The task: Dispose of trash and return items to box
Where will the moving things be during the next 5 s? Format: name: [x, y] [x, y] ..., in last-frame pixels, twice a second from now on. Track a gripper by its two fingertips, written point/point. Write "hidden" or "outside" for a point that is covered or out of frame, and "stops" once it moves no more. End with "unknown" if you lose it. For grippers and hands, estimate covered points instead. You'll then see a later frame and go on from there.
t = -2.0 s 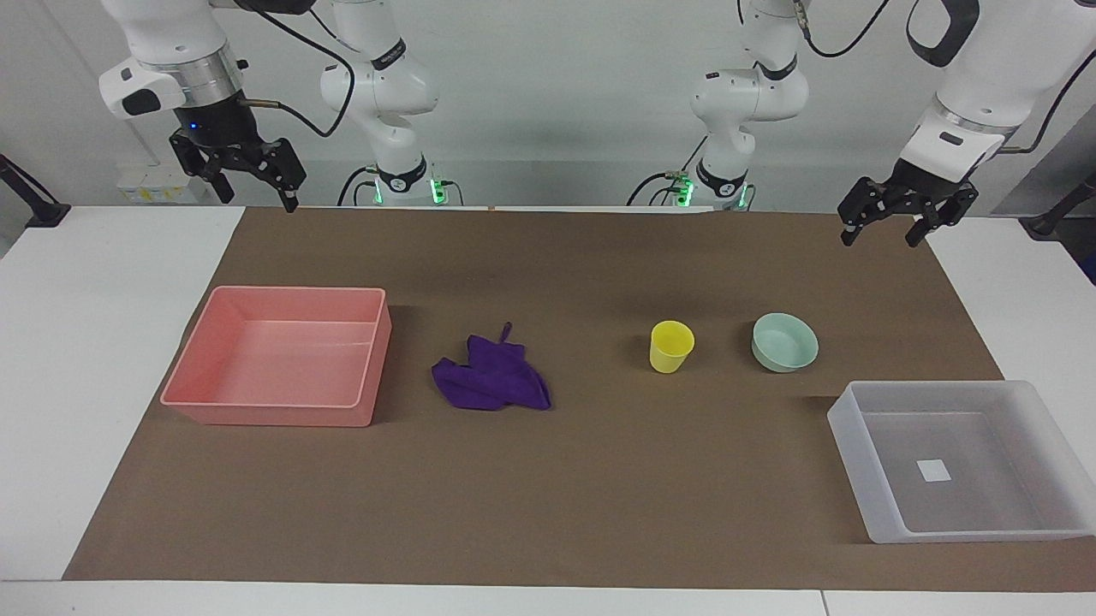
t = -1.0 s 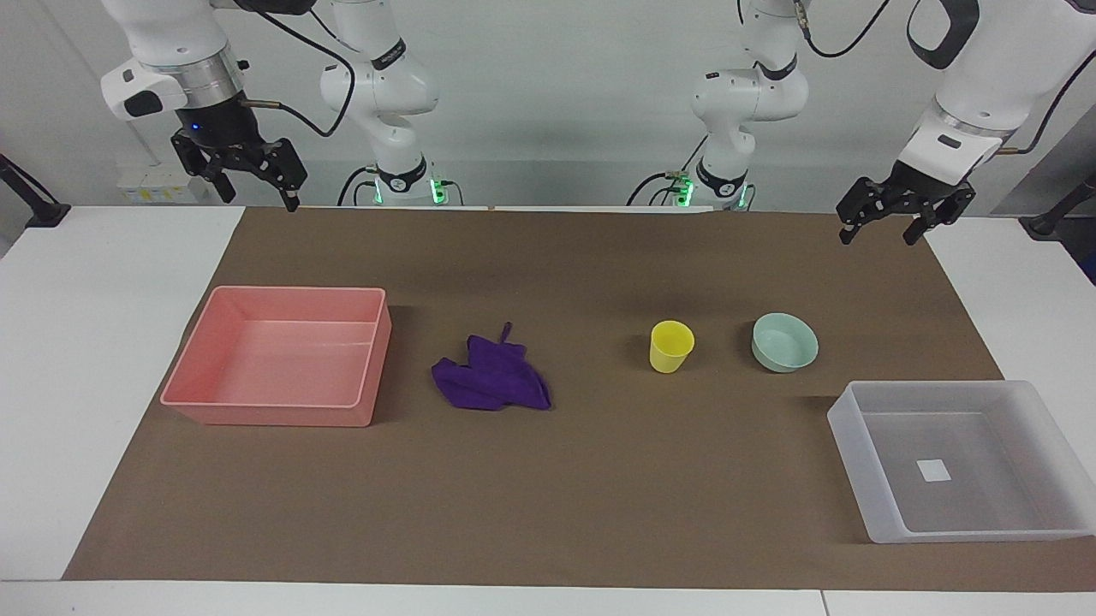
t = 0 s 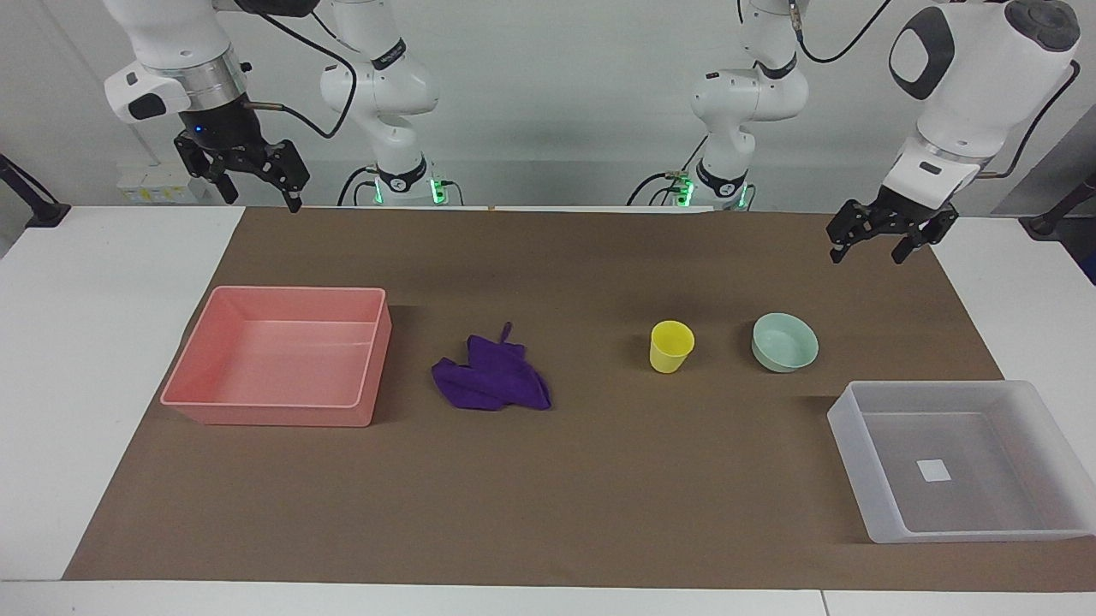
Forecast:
purple cloth: [491, 376] [491, 376] [491, 376] [491, 376] [491, 376] [491, 376] [491, 376] [491, 376] [488, 376] [482, 372] [454, 347]
pale green bowl: [784, 342] [784, 342] [784, 342] [784, 342] [780, 340] [772, 336] [786, 340] [823, 351] [886, 380] [943, 411] [958, 434]
robot's left gripper: [838, 259]/[895, 260] [824, 294]/[876, 293] [802, 321]/[848, 319] [784, 333]/[828, 330] [781, 337]/[812, 335] [793, 338]/[795, 338] [810, 338]/[812, 338] [852, 352]/[853, 352] [917, 376]/[919, 376] [979, 408]/[981, 407] [992, 428]/[994, 428]
robot's right gripper: [235, 199]/[294, 208] [253, 208]/[314, 214] [312, 264]/[371, 270] [378, 327]/[433, 332] [424, 360]/[476, 361] [449, 369]/[498, 367] [454, 374]/[500, 371] [471, 374]/[481, 374] [469, 365]/[470, 365] [464, 334]/[465, 334] [423, 283]/[424, 283]

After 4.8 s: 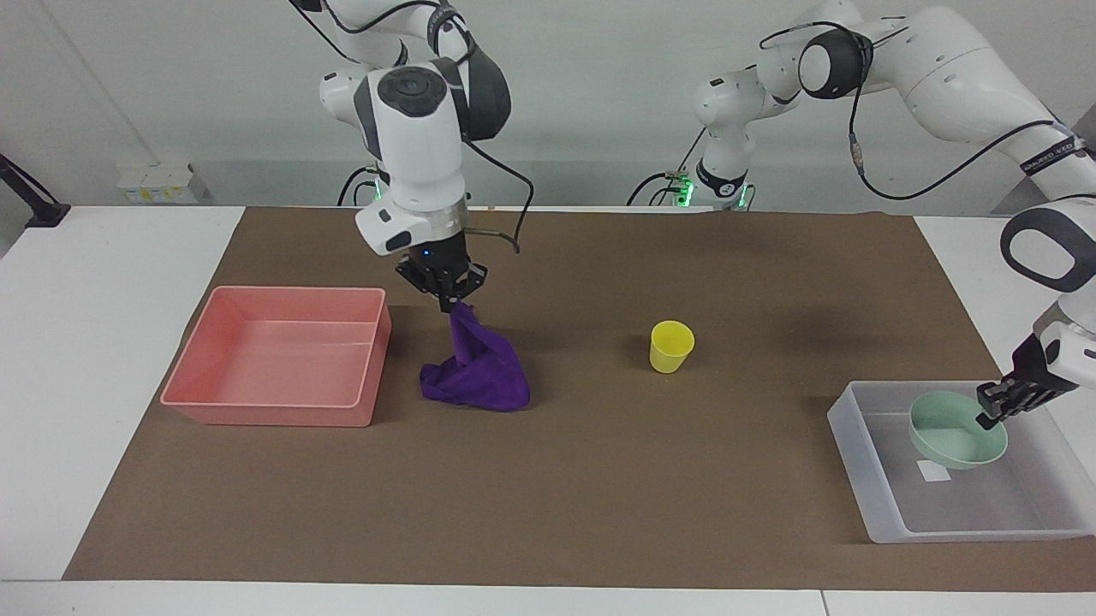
purple cloth: [474, 366] [414, 308] [360, 265] [289, 248] [269, 292] [307, 348] [309, 355] [318, 362] stops
pale green bowl: [957, 429] [961, 444] [949, 453] [940, 454] stops
robot's left gripper: [986, 424]/[988, 423] [990, 439]/[992, 439] [984, 451]/[986, 450] [963, 450]/[965, 449] [967, 447]/[972, 446] [957, 446]/[999, 438] [969, 421]/[1024, 415] [922, 380]/[982, 380] [850, 363]/[909, 369] [774, 366]/[829, 371] [726, 350]/[778, 358]
robot's right gripper: [448, 310]/[449, 310] [380, 232]/[381, 232] [302, 174]/[303, 174] [216, 151]/[217, 151] [211, 217]/[212, 217] [246, 285]/[247, 286] [249, 300]/[250, 300] [275, 349]/[276, 350] [282, 359]/[297, 361] [243, 317]/[295, 322] [219, 240]/[275, 247]

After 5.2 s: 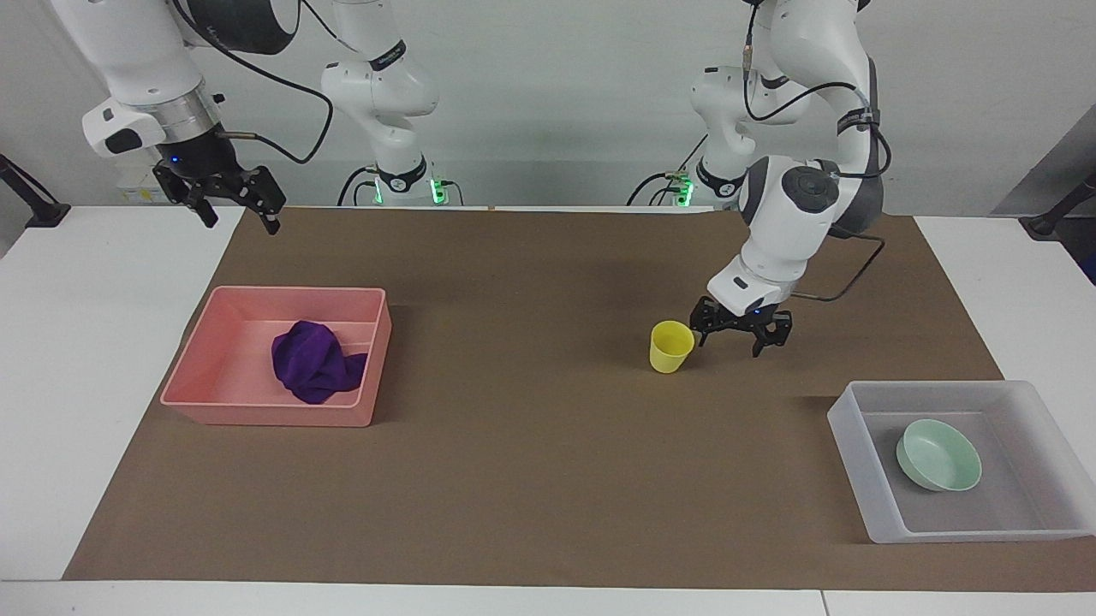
yellow cup: [671, 346] [671, 346] [671, 346] [672, 345] [677, 343] [740, 358] [845, 384] [938, 397] [967, 414] [957, 422] [947, 419]
robot's left gripper: [703, 345]/[753, 354] [676, 335]/[724, 346] [666, 338]/[710, 347] [683, 346]/[690, 348] [691, 346]/[693, 346] [758, 361]/[760, 361] [875, 383]/[877, 384] [971, 391]/[973, 391] [996, 415]/[997, 415] [979, 418]/[981, 418] [968, 418]/[970, 418]
robot's right gripper: [215, 223]/[273, 230] [227, 218]/[286, 223] [225, 218]/[284, 224] [225, 218]/[284, 224] [226, 219]/[285, 224] [228, 219]/[287, 225] [229, 219]/[288, 225] [230, 219]/[288, 225] [232, 220]/[290, 227] [242, 219]/[299, 226] [248, 219]/[304, 226]

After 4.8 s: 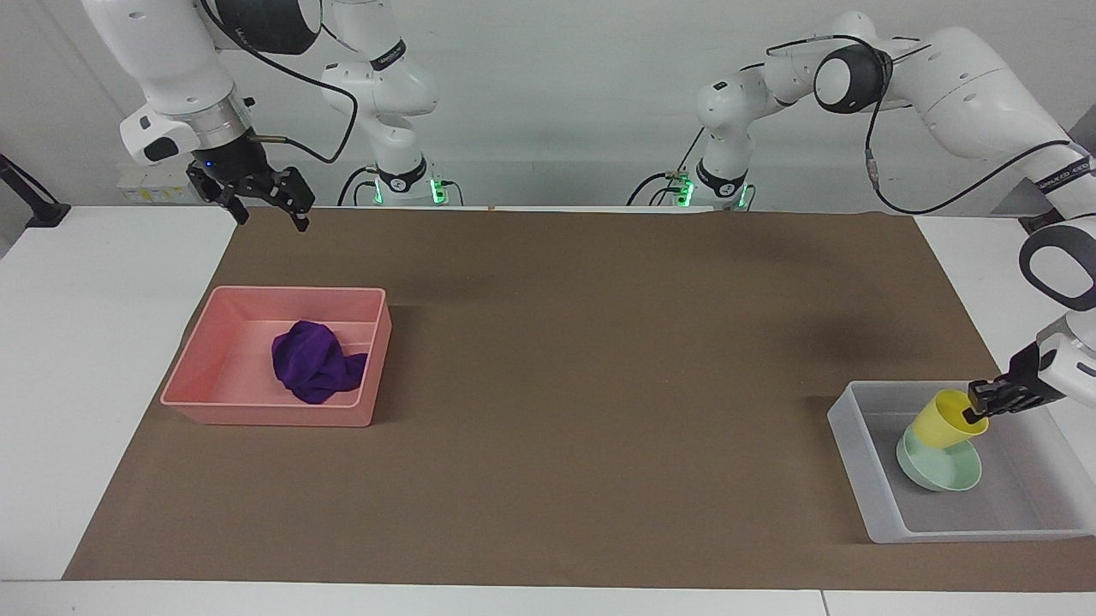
robot's left gripper: [971, 419]/[973, 419] [968, 418]/[970, 418] [968, 426]/[970, 426] [970, 434]/[972, 434] [966, 433]/[979, 433] [953, 430]/[1002, 430] [936, 392]/[998, 398] [853, 338]/[918, 349] [828, 274]/[894, 285] [834, 243]/[899, 253] [836, 236]/[900, 246]

